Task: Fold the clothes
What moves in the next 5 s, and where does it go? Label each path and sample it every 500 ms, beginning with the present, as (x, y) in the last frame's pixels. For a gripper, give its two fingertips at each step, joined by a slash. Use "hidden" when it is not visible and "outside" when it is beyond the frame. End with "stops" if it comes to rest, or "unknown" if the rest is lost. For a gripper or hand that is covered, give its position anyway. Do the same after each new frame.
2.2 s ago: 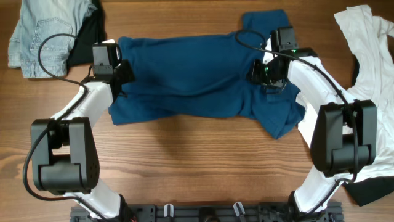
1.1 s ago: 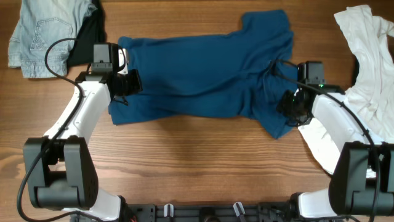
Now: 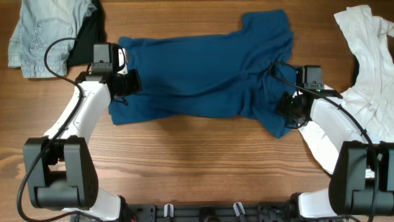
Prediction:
robot's left gripper: (135, 84)/(135, 84) (135, 84)/(135, 84) (135, 84)/(135, 84) (135, 84)/(135, 84) (135, 84)/(135, 84) (135, 84)/(135, 84) (135, 84)/(135, 84) (130, 72)/(144, 70) (115, 15)/(138, 15) (118, 39)/(140, 40) (128, 40)/(129, 40)
robot's right gripper: (284, 111)/(285, 111) (291, 74)/(291, 74) (279, 80)/(293, 86) (272, 93)/(288, 100) (280, 87)/(280, 87) (286, 54)/(286, 54) (275, 58)/(291, 65) (274, 39)/(301, 46) (278, 27)/(307, 32) (277, 28)/(306, 33) (287, 26)/(297, 27)

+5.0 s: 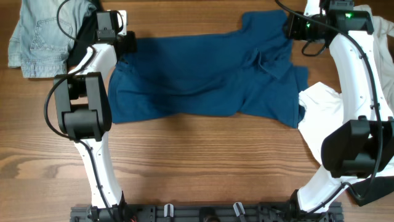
robot's right gripper: (287, 26)/(297, 27) (281, 15)/(293, 18) (286, 18)/(300, 24) (285, 22)/(293, 25) (287, 25)/(287, 25) (294, 14)/(294, 14) (282, 3)/(298, 6) (252, 5)/(273, 5) (258, 13)/(267, 14) (265, 15)/(265, 15) (256, 14)/(274, 16)

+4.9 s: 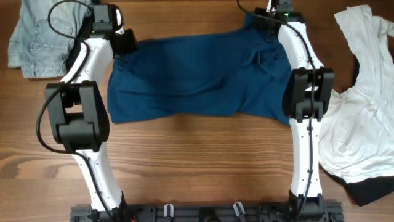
dark blue shirt: (212, 73) (212, 73) (212, 73) (211, 72) (211, 72) (211, 72) (211, 72) (210, 73) (210, 77) (210, 85) (210, 90)
robot's left gripper: (130, 44)/(130, 44) (130, 45)/(130, 44) (130, 44)/(130, 44) (125, 35)/(126, 35) (126, 35)/(126, 35) (129, 35)/(130, 35) (129, 36)/(129, 36) (126, 35)/(126, 35) (124, 41)/(124, 41) (125, 58)/(125, 58) (125, 65)/(126, 65)
robot's right gripper: (256, 14)/(274, 16) (262, 16)/(268, 17) (264, 17)/(264, 17) outside outside (237, 8)/(254, 9) (247, 14)/(252, 15) (254, 20)/(254, 20) (268, 31)/(268, 31) (269, 52)/(269, 52) (256, 89)/(257, 89)

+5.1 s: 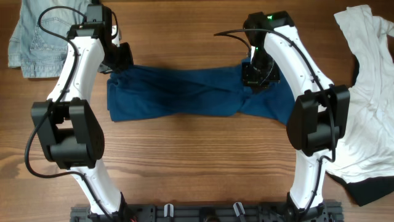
robot's left gripper: (125, 66)/(126, 66) (117, 74)/(134, 70) (114, 83)/(127, 79) (113, 82)/(125, 79) (113, 82)/(125, 79) (113, 83)/(125, 80) (112, 83)/(126, 79) (108, 84)/(127, 79) (105, 83)/(129, 79) (103, 97)/(125, 92) (122, 93)/(122, 93)
robot's right gripper: (255, 91)/(255, 91) (242, 76)/(262, 76) (247, 47)/(271, 46) (237, 57)/(257, 49) (246, 60)/(246, 60) (268, 68)/(273, 68) (273, 84)/(288, 88) (285, 82)/(307, 90) (283, 62)/(311, 71) (280, 60)/(309, 68) (280, 60)/(308, 68)

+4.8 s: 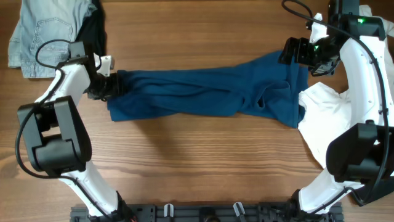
dark blue shirt: (216, 90) (216, 89) (216, 88) (216, 87) (218, 86) (219, 86) (219, 86) (219, 86) (219, 86) (219, 86) (229, 86)
robot's left gripper: (113, 93)/(127, 91) (118, 96)/(118, 96) (93, 60)/(94, 60) (135, 57)/(136, 57) (183, 70)/(183, 70) (186, 68)/(209, 70) (169, 66)/(195, 67) (139, 62)/(167, 60) (130, 62)/(158, 59) stops
robot's right gripper: (280, 60)/(309, 68) (275, 58)/(290, 62) (257, 79)/(257, 79) (252, 84)/(252, 84) (252, 84)/(252, 84) (252, 84)/(252, 84) (251, 84)/(252, 84) (275, 80)/(295, 89) (268, 84)/(288, 90) (263, 85)/(277, 88) (266, 93)/(266, 94)

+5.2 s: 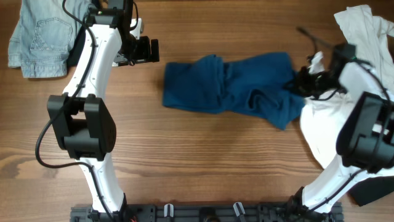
dark blue shirt: (235, 86) (254, 79) (220, 77) (214, 81) (211, 79) (211, 79) (211, 79) (207, 80) (202, 81) (206, 83) (215, 84)
robot's left gripper: (130, 62)/(158, 59) (130, 62)/(158, 59) (117, 58)/(145, 54) (114, 58)/(142, 54) (116, 58)/(144, 54) (164, 59)/(188, 60) (189, 69)/(213, 74) (181, 76)/(181, 76) (135, 69)/(161, 72) (161, 69)/(185, 72) (186, 76)/(207, 81)
robot's right gripper: (285, 87)/(285, 87) (288, 58)/(289, 58) (208, 64)/(208, 64) (196, 70)/(206, 69) (195, 63)/(210, 61) (273, 47)/(297, 58) (282, 49)/(306, 61) stops

